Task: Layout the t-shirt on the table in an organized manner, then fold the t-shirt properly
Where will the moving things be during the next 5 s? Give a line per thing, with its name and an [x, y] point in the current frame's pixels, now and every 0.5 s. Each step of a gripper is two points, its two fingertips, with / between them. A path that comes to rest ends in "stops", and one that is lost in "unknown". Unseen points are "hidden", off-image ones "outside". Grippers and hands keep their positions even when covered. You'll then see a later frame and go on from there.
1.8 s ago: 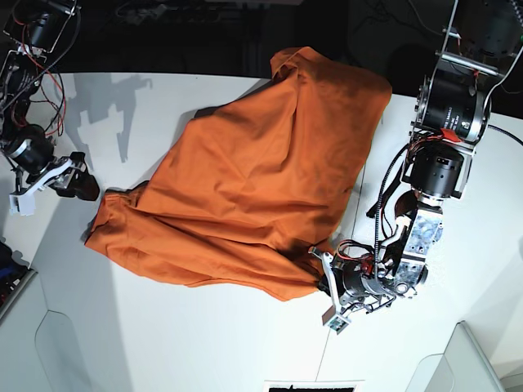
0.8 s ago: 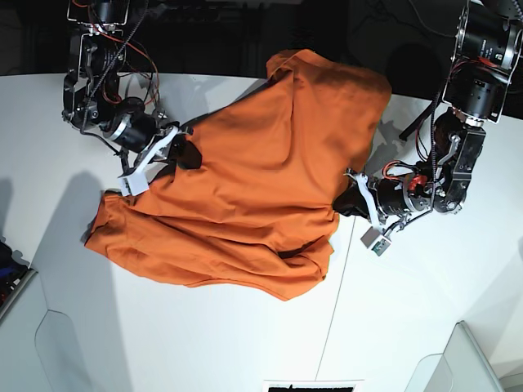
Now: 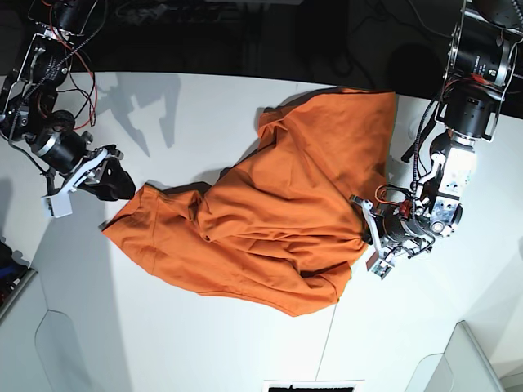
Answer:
orange t-shirt: [273, 214] [272, 210] [272, 206] [269, 208] [263, 219] [258, 209] [257, 206] [258, 205] [256, 204] [246, 198] [232, 187]
robot's left gripper: [355, 224]/[354, 223] [370, 223]/[363, 215] [358, 182]/[347, 167] [356, 179]/[352, 175] [318, 166]/[315, 162] [288, 130]/[284, 126] [287, 129]/[284, 125] [287, 130]/[284, 126] [288, 132]/[285, 128] [299, 154]/[296, 150] [298, 155]/[295, 150]
robot's right gripper: [125, 203]/[112, 203] [184, 162]/[171, 165] [269, 131]/[255, 138] [235, 165]/[234, 165] [316, 217]/[315, 218] [380, 214]/[371, 224] [295, 266]/[272, 277] [297, 197]/[278, 207] [308, 183]/[306, 184] [206, 204]/[204, 205] [123, 143]/[121, 144]

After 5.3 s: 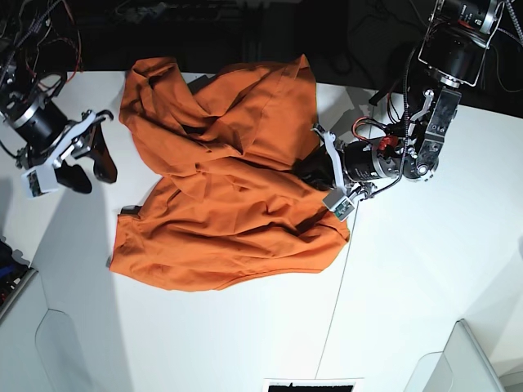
orange t-shirt: [229, 183] [230, 184] [230, 184] [238, 183] [241, 183] [250, 185] [270, 185] [271, 185] [267, 184] [257, 181] [245, 178]
robot's left gripper: [298, 155]/[295, 151] [294, 144]/[291, 140] [308, 140]/[305, 136] [327, 158]/[324, 154] [270, 205]/[267, 199] [233, 223]/[230, 219] [263, 267]/[259, 264] [226, 270]/[222, 267] [275, 203]/[272, 200] [326, 179]/[323, 175] [266, 235]/[263, 232]
robot's right gripper: [109, 193]/[87, 200] [140, 239]/[140, 239] [116, 284]/[116, 284] [157, 261]/[157, 261] [195, 172]/[195, 172] [222, 172]/[222, 172] [205, 139]/[205, 139] [177, 212]/[177, 212] [176, 268]/[176, 268] [144, 248]/[144, 248] [134, 171]/[134, 171]

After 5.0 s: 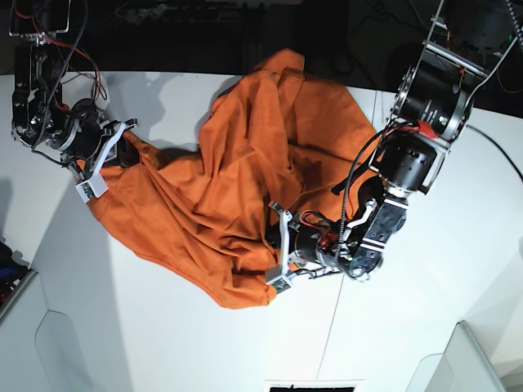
orange t-shirt: [245, 178] [245, 178] [244, 178] [244, 178] [243, 178] [241, 175] [235, 158] [228, 154] [221, 154] [204, 154] [191, 156]
robot's left gripper: [266, 235]/[263, 232] [279, 231]/[277, 226] [312, 179]/[306, 162] [291, 204]/[282, 177] [291, 182]/[285, 156] [294, 157]/[294, 155] [324, 85]/[324, 83] [319, 68]/[319, 65] [319, 68]/[320, 66] [318, 91]/[318, 89] [284, 162]/[283, 159]
robot's right gripper: [134, 171]/[134, 171] [128, 250]/[128, 250] [154, 256]/[154, 256] [155, 248]/[155, 248] [155, 246]/[155, 246] [155, 245]/[154, 245] [152, 244]/[152, 244] [157, 252]/[157, 252] [215, 232]/[215, 232] [161, 249]/[160, 249] [117, 250]/[117, 250]

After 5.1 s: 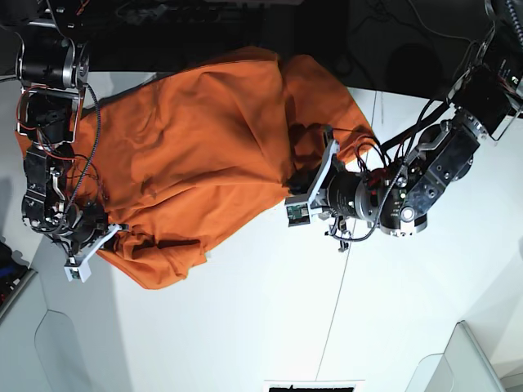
orange t-shirt: [188, 157] [188, 160] [188, 160] [188, 158] [190, 157] [191, 158] [196, 163] [207, 170] [227, 185] [209, 188] [222, 187]
robot's left gripper: [285, 179]/[285, 177] [278, 195]/[275, 178] [277, 168]/[274, 152] [326, 110]/[326, 109] [339, 81]/[339, 62] [324, 201]/[318, 181] [321, 167]/[319, 165] [342, 224]/[340, 223] [342, 236]/[340, 235] [328, 200]/[326, 198] [349, 222]/[347, 221]
robot's right gripper: [108, 249]/[108, 249] [105, 243]/[104, 243] [104, 244]/[104, 244] [104, 245]/[103, 245] [104, 245]/[103, 245] [112, 247]/[112, 247] [120, 247]/[120, 247] [115, 287]/[115, 287] [174, 267]/[173, 267] [87, 265]/[87, 265] [81, 289]/[80, 289]

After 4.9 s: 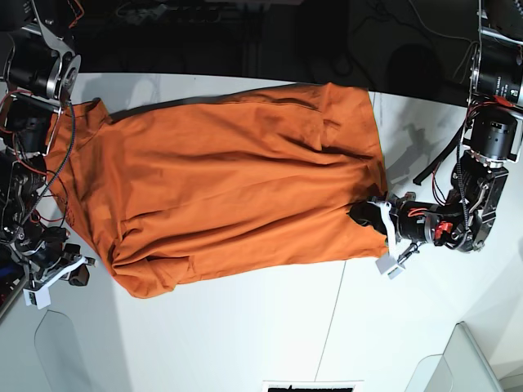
orange t-shirt: [222, 187] [222, 187] [222, 187] [222, 187] [221, 211] [221, 209] [221, 209] stops
robot's left gripper: [350, 215]/[348, 213] [355, 167]/[350, 156] [374, 123]/[367, 112] [349, 130]/[341, 121] [381, 197]/[372, 192] [388, 193]/[378, 185] [386, 206]/[369, 195] [380, 206]/[364, 197] [362, 197]/[347, 183] [354, 183]/[340, 171] [347, 165]/[346, 164]
robot's right gripper: [80, 289]/[80, 289] [90, 222]/[89, 222] [73, 184]/[73, 184] [90, 175]/[90, 175] stops

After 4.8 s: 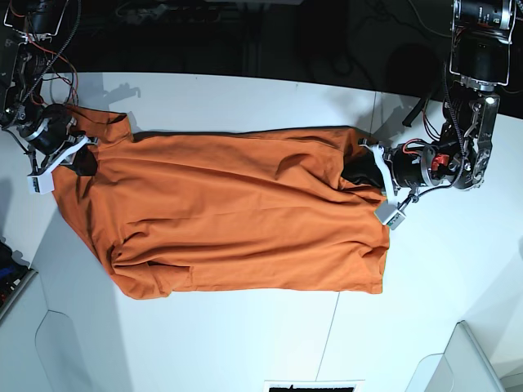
orange t-shirt: [221, 207] [226, 202] [229, 198] [230, 195] [230, 194] [230, 194] [231, 191] [231, 186] [232, 181] [229, 193] [226, 209]
robot's left gripper: [342, 176]/[340, 175] [353, 121]/[352, 119] [358, 86]/[355, 79] [390, 120]/[377, 102] [404, 111]/[385, 96] [402, 111]/[379, 99] [372, 98]/[350, 84] [371, 98]/[351, 84] [356, 78]/[355, 77] [364, 92]/[363, 91] [364, 143]/[362, 143]
robot's right gripper: [90, 174]/[90, 174] [90, 174]/[90, 174] [90, 174]/[90, 174] [78, 190]/[69, 188] [27, 172]/[9, 165] [39, 144]/[22, 138] [82, 147]/[65, 144] [81, 144]/[77, 143] [70, 141]/[69, 141] [33, 162]/[32, 162] [51, 220]/[49, 219]

